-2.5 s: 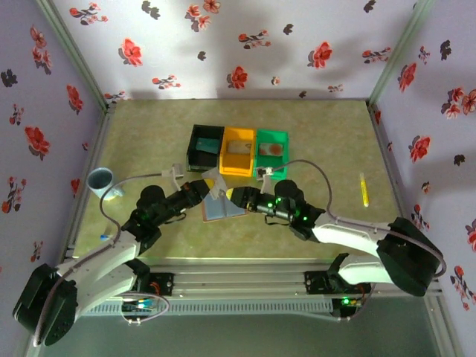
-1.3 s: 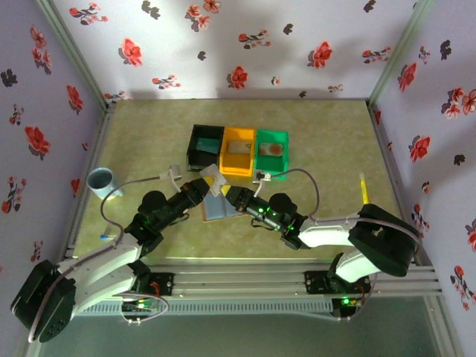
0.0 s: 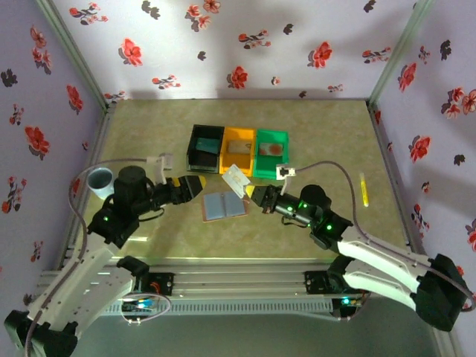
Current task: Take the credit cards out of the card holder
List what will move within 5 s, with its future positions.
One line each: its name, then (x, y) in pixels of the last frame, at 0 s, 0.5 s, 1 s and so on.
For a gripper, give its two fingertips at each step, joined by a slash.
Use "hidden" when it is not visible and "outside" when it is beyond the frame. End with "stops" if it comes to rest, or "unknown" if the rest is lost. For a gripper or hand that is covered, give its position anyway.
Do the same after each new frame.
white credit card: (237, 181) (230, 204) (226, 208) (225, 209) (224, 208) (219, 198) (214, 180) (219, 156) (225, 139) (231, 132) (236, 138)
robot's left gripper: (193, 181)/(205, 179) (209, 197)/(217, 198) (214, 203)/(218, 203) (216, 204)/(217, 204) (216, 203)/(216, 203) (210, 194)/(211, 194) (205, 177)/(206, 177) (211, 145)/(211, 145) (220, 135)/(220, 135) (228, 129)/(228, 129) (234, 135)/(235, 135)
robot's right gripper: (248, 187)/(248, 187) (245, 206)/(245, 206) (241, 210)/(241, 210) (240, 210)/(240, 210) (242, 209)/(244, 206) (264, 187)/(284, 176) (309, 179)/(341, 176) (322, 184)/(355, 186) (326, 187)/(358, 190) stops

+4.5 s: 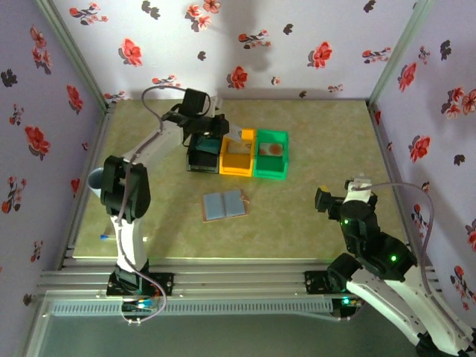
white credit card: (231, 132) (236, 138) (237, 141) (238, 144) (239, 144) (239, 143) (239, 143) (239, 143) (238, 142) (239, 142) (239, 146)
robot's left gripper: (228, 129)/(229, 129) (234, 135)/(235, 135) (237, 138)/(237, 138) (238, 140)/(239, 140) (239, 140)/(239, 140) (238, 140)/(238, 140) (237, 138)/(238, 138) (237, 138)/(238, 138) (235, 135)/(238, 135) (234, 136)/(238, 135) (231, 132)/(235, 131)

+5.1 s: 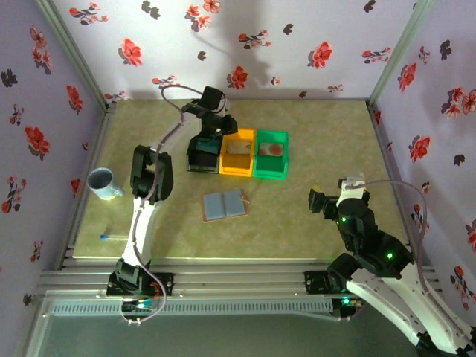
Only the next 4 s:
robot's left gripper: (230, 132)/(235, 130) (221, 118)/(235, 116) (197, 101)/(223, 100) (146, 157)/(175, 155) (125, 179)/(154, 173) (115, 182)/(143, 173) (116, 178)/(142, 170) (122, 167)/(148, 162) (123, 167)/(149, 161)
robot's right gripper: (317, 187)/(349, 188) (317, 187)/(348, 188) (317, 188)/(348, 188) (319, 185)/(350, 187) (327, 176)/(355, 182) (328, 167)/(354, 174) (323, 163)/(349, 169) stops

